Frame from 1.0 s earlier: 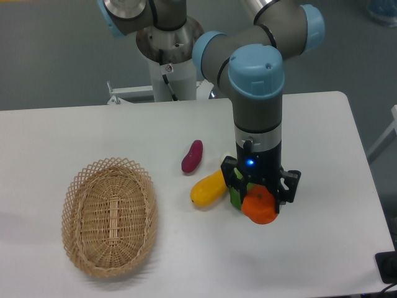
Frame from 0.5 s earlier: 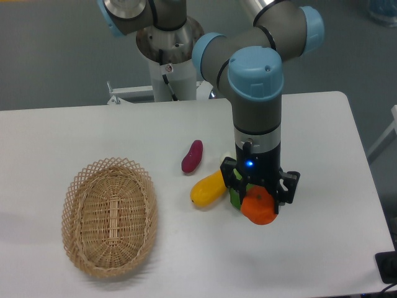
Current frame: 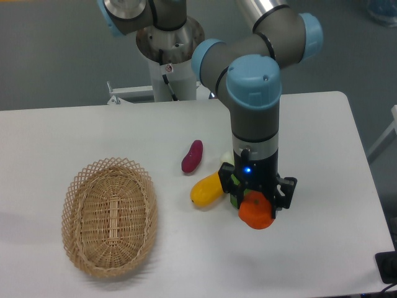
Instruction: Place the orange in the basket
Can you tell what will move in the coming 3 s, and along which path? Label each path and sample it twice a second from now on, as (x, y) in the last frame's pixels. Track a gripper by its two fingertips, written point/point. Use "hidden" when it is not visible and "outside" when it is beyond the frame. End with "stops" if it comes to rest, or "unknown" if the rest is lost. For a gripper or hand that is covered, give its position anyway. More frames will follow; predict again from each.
orange: (257, 212) (224, 243) (159, 233) (124, 226) (112, 222) (113, 225) (114, 225)
gripper: (275, 214)/(245, 206) (242, 246)/(214, 241) (163, 240)/(138, 234) (130, 227)/(110, 216) (124, 226)/(105, 213) (124, 228)/(102, 212) (125, 228)/(98, 210)

